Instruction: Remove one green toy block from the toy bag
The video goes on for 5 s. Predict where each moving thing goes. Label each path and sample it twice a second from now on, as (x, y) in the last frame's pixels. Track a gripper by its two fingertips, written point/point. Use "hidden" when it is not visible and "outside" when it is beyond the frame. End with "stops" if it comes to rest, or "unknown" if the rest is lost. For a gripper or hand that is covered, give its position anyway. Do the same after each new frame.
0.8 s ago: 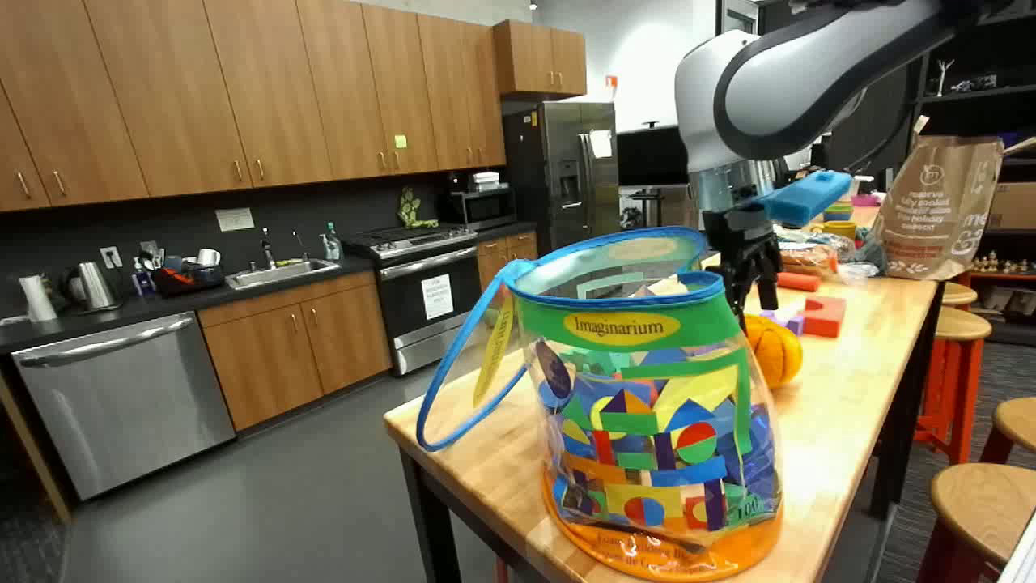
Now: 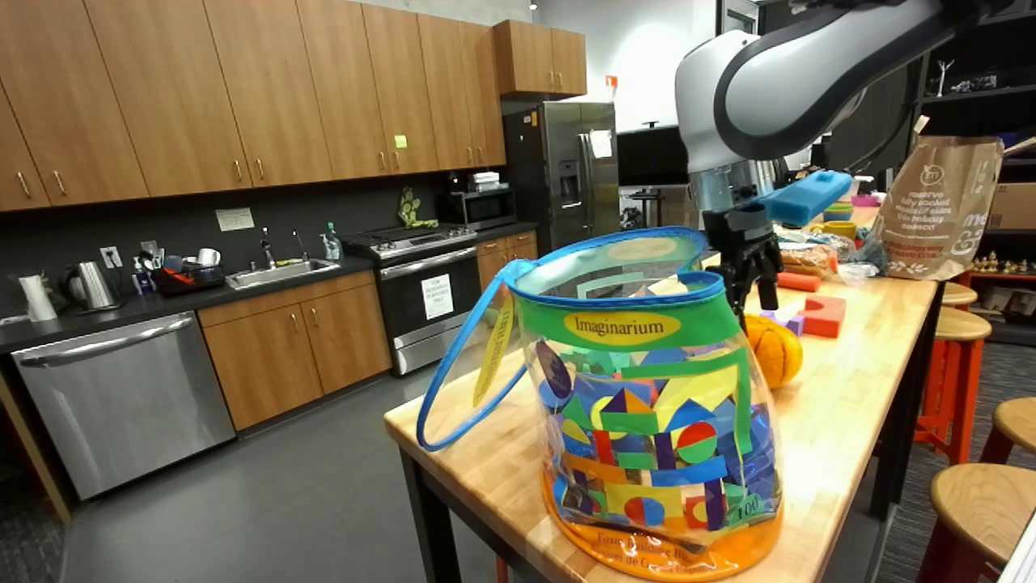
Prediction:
gripper: (768, 312)/(740, 340) (769, 312)/(741, 340) (780, 297)/(749, 322) (789, 217)/(747, 237) (767, 136)/(723, 160) (682, 127)/(643, 157) (607, 211)/(572, 241) (613, 288)/(577, 317) (634, 306)/(597, 332) (623, 334)/(585, 362) (614, 350)/(571, 380)

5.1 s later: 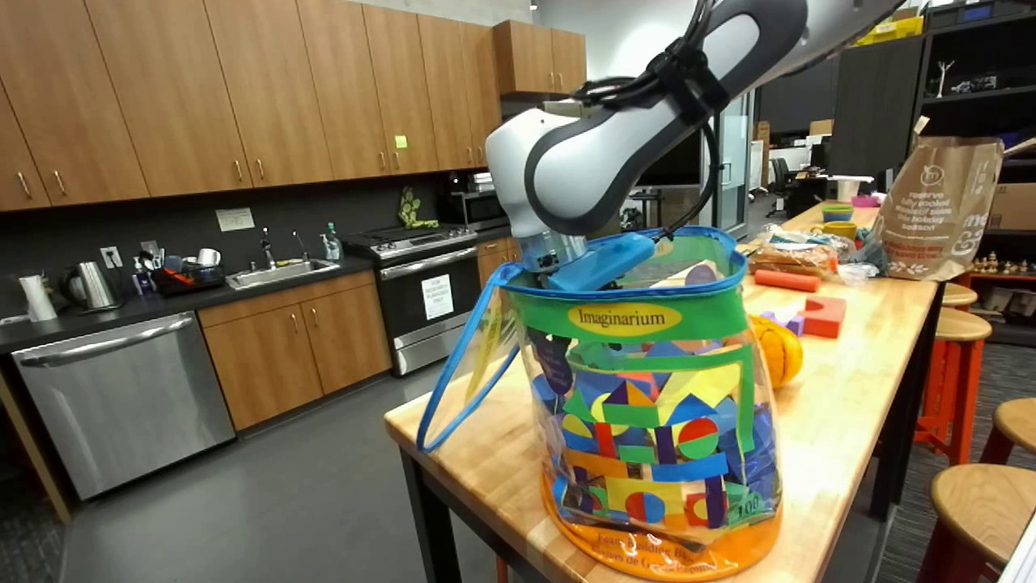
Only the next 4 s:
green arch block: hidden hidden hidden (706, 155) (763, 108) (761, 137) (746, 180) (738, 212) hidden
gripper: (615, 350)/(571, 381) (608, 358)/(585, 371) (634, 290)/(613, 301) (700, 173)/(681, 183) (788, 87)/(769, 89) (782, 132)/(763, 131) (751, 186)/(733, 186) (751, 210)/(732, 211) (756, 210)/(727, 213)

